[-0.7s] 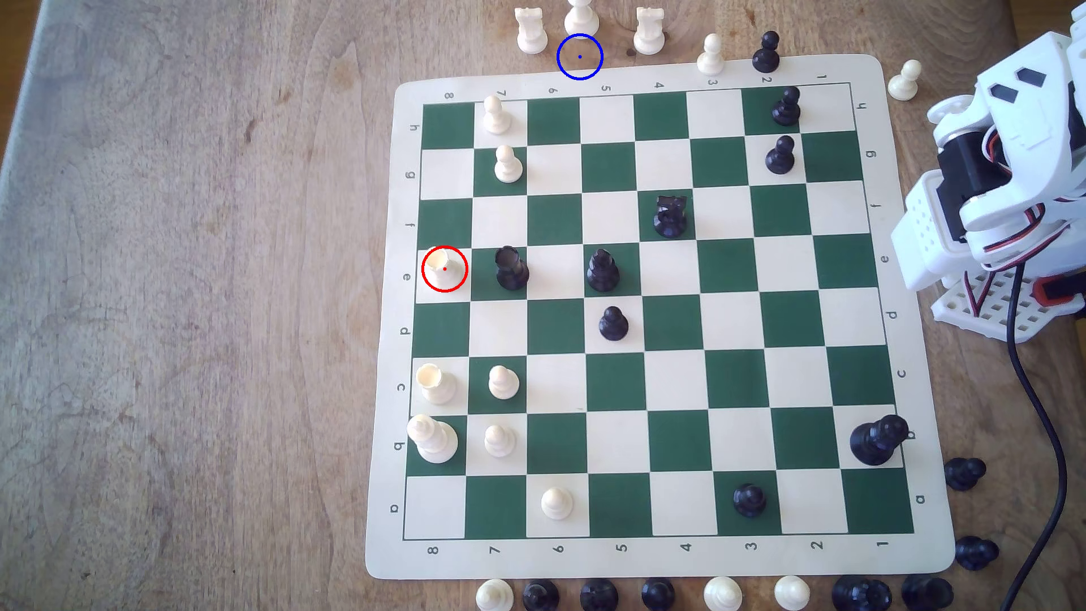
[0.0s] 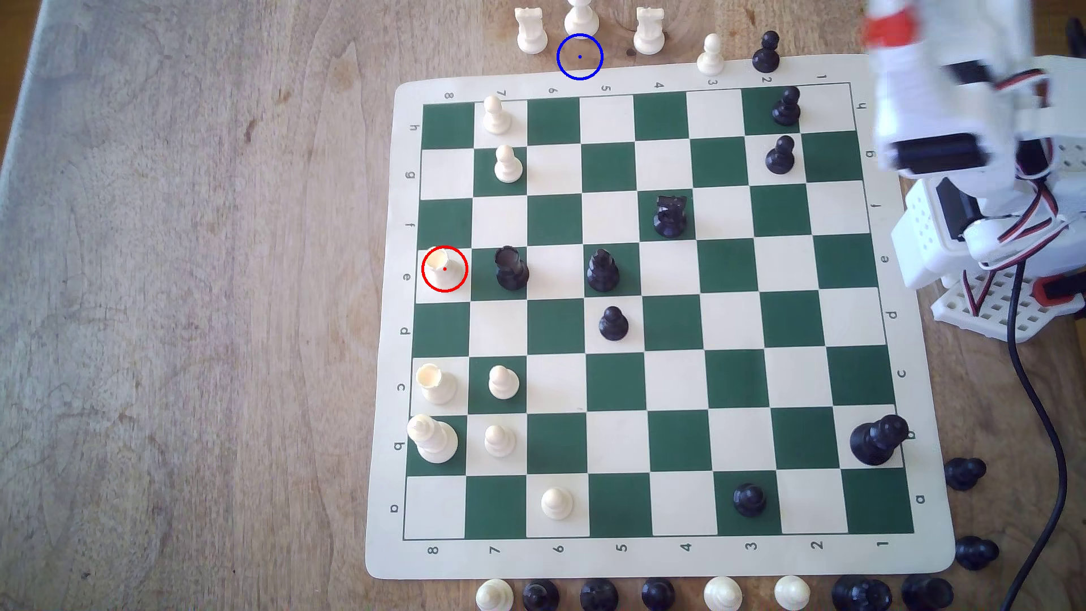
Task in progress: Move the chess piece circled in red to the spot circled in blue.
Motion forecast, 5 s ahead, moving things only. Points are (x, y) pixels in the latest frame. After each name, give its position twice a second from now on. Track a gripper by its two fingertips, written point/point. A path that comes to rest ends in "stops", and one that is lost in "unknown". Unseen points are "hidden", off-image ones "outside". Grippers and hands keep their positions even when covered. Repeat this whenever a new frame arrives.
gripper: (855, 24)/(855, 24) (597, 157)/(597, 157) (564, 212)/(563, 204) (482, 226)/(482, 210) (440, 242)/(440, 219) (433, 245)/(435, 217) (429, 250)/(430, 222) (425, 253)/(427, 226) (425, 261)/(427, 233) (433, 273)/(434, 247) (435, 279)/(436, 261)

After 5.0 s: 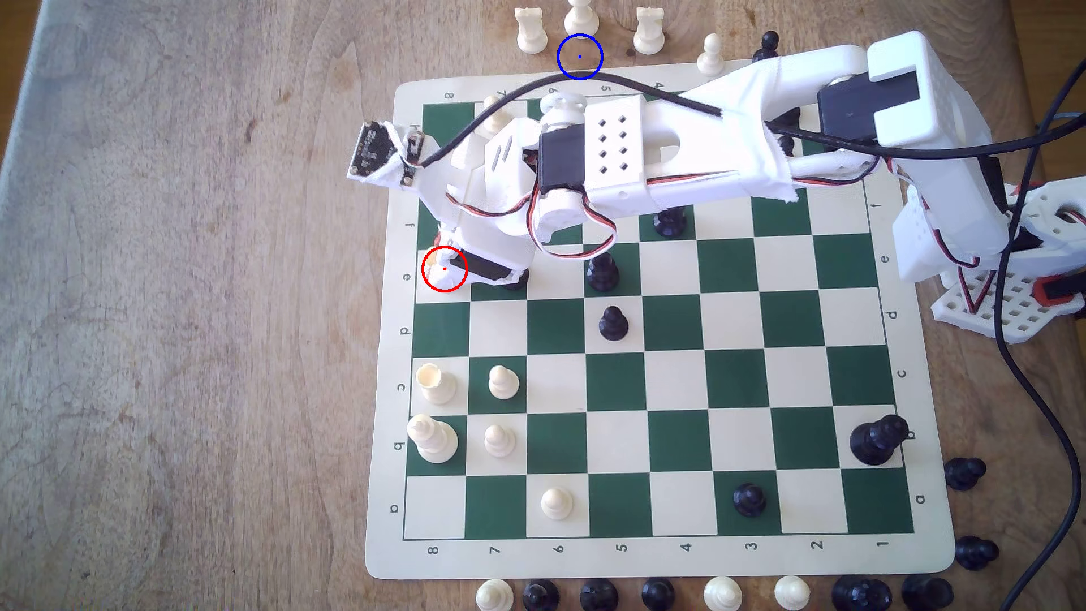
white chess bishop: (443, 266) (441, 265) (487, 153) (538, 56) (582, 20) (580, 41) (579, 48) stops
gripper: (435, 279)/(436, 261) (428, 276)/(429, 262) (435, 160)/(438, 147) (539, 26)/(546, 15) (581, 5)/outside (571, 26)/(578, 16) (565, 44)/(571, 34) (565, 49)/(571, 39) (567, 45)/(574, 35) (568, 40)/(575, 29) (570, 36)/(588, 9)

